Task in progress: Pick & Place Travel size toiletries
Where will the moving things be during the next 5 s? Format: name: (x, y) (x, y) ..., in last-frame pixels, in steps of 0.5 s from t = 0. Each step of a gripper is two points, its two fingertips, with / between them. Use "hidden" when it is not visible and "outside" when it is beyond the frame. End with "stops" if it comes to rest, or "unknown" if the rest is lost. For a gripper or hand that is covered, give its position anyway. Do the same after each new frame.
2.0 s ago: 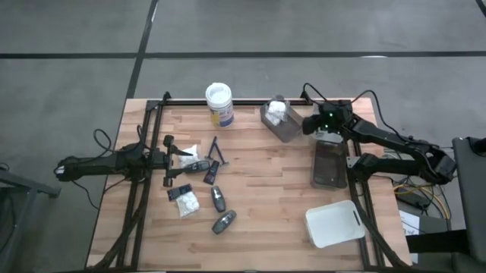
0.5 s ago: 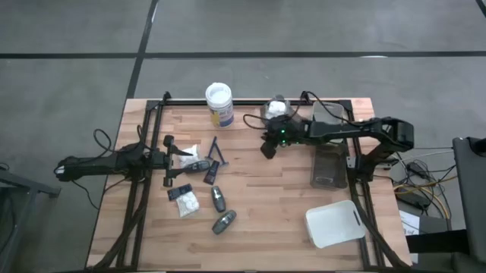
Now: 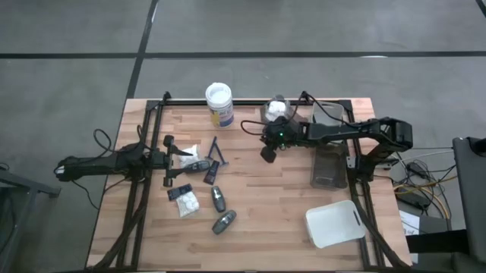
blue disposable razor: (221, 155) (221, 155) (221, 155) (221, 155) (221, 155) (221, 155) (221, 155) (225, 155) (231, 155) (240, 160) (244, 169)
robot's left gripper: (194, 157)/(193, 169) (194, 157)/(193, 169) (191, 153)/(190, 166) (204, 150)/(205, 162) (223, 156)/(224, 167) (220, 148)/(223, 158) (216, 153)/(220, 162) (223, 150)/(226, 160) (231, 150)/(233, 160) (241, 158)/(242, 168) (249, 165)/(248, 177)
robot's right gripper: (260, 140)/(261, 139) (262, 144)/(263, 141) (267, 156)/(268, 152) (265, 154)/(265, 153) (265, 154)/(265, 153) (265, 155)/(265, 152) (264, 156)/(265, 151) (264, 156)/(266, 150) (263, 156)/(266, 150) (264, 163)/(265, 156) (268, 159)/(268, 153)

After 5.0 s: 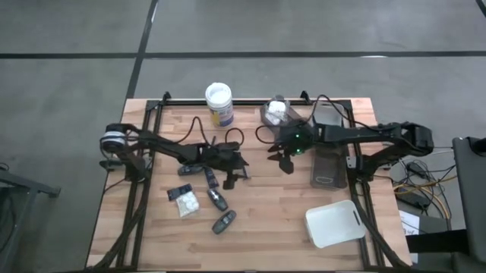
blue disposable razor: (244, 169) (244, 169) (244, 169) (244, 169) (244, 169) (244, 169) (245, 169) (245, 169) (251, 168) (261, 167) (264, 168)
robot's left gripper: (249, 165)/(248, 177) (241, 168)/(240, 179) (228, 160)/(229, 171) (224, 162)/(226, 172) (229, 163)/(231, 173) (238, 165)/(240, 175) (235, 155)/(238, 165) (232, 162)/(235, 173) (246, 165)/(248, 175) (261, 162)/(263, 173) (232, 154)/(234, 165)
robot's right gripper: (268, 159)/(268, 153) (268, 158)/(269, 154) (268, 158)/(268, 156) (267, 158)/(267, 156) (267, 160)/(267, 156) (267, 161)/(266, 155) (257, 167)/(256, 159) (261, 168)/(259, 160) (266, 167)/(264, 160) (267, 166)/(266, 161) (259, 163)/(259, 160)

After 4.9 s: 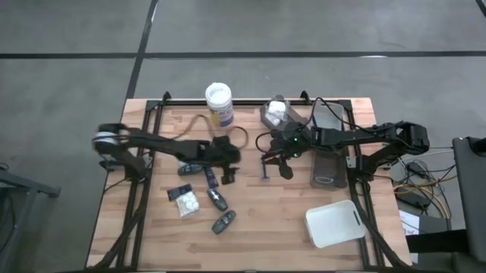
blue disposable razor: (264, 168) (264, 168) (264, 168) (264, 168) (264, 168) (264, 168) (264, 168) (266, 167) (272, 167) (274, 165) (278, 164)
robot's left gripper: (237, 156)/(239, 167) (216, 157)/(218, 168) (220, 163)/(222, 173) (224, 162)/(225, 171) (234, 165)/(235, 174) (228, 164)/(227, 174) (218, 161)/(218, 171) stops
robot's right gripper: (262, 164)/(261, 160) (252, 164)/(252, 162) (249, 163)/(249, 159) (251, 165)/(250, 159) (258, 168)/(258, 163) (263, 164)/(265, 161) (262, 167)/(266, 163) (259, 167)/(263, 163) (261, 165)/(264, 161) (265, 163)/(265, 163) (267, 161)/(267, 160)

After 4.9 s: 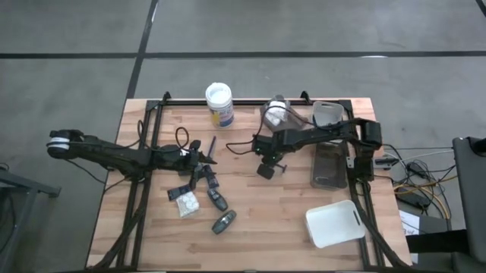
blue disposable razor: (276, 165) (283, 160) hidden hidden (315, 124) (320, 121) stops
robot's right gripper: (266, 162)/(267, 161) (271, 156)/(272, 155) (276, 148)/(276, 148) (280, 134)/(281, 133) (292, 116)/(292, 115) (309, 110)/(309, 110) (318, 111)/(319, 111) (316, 112)/(319, 111) (315, 112)/(320, 111) (309, 115)/(316, 113) (298, 118)/(302, 115)

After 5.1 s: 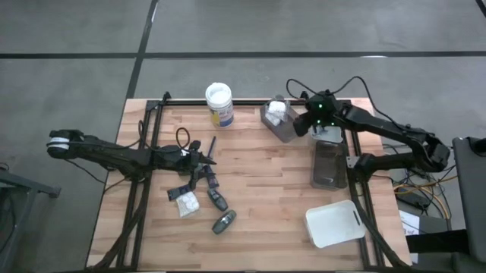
gray mini deodorant: (217, 199) (217, 199) (217, 199) (217, 199) (217, 199) (218, 199) (221, 194) (222, 192) (227, 192) (236, 194) (246, 196)
robot's left gripper: (217, 164)/(216, 173) (217, 164)/(216, 173) (217, 163)/(216, 173) (216, 166)/(215, 175) (212, 187)/(209, 196) (215, 205)/(213, 214) (214, 203)/(212, 212) (217, 189)/(218, 198) (221, 184)/(222, 192) (231, 186)/(231, 195) (250, 187)/(249, 196)
robot's right gripper: (295, 120)/(299, 118) (285, 137)/(287, 135) (276, 157)/(276, 155) (270, 169)/(270, 165) stops

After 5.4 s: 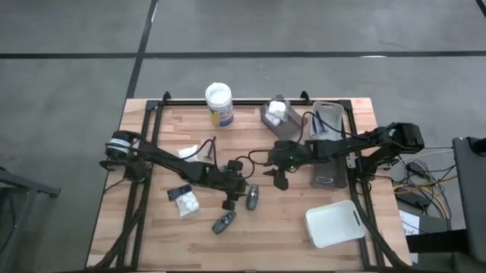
robot's left gripper: (248, 184)/(247, 193) (238, 180)/(237, 189) (225, 173)/(225, 183) (215, 171)/(214, 181) (213, 171)/(212, 181) (212, 174)/(210, 184) (212, 174)/(211, 184) (206, 165)/(205, 175) (196, 161)/(195, 171) stops
robot's right gripper: (263, 174)/(264, 167) (259, 188)/(256, 175) (255, 199)/(248, 183) (251, 202)/(244, 191) (255, 205)/(247, 195) (261, 206)/(250, 195) (260, 205)/(251, 196) (260, 206)/(250, 196) (262, 207)/(250, 196) (261, 202)/(251, 192) (261, 200)/(253, 193)

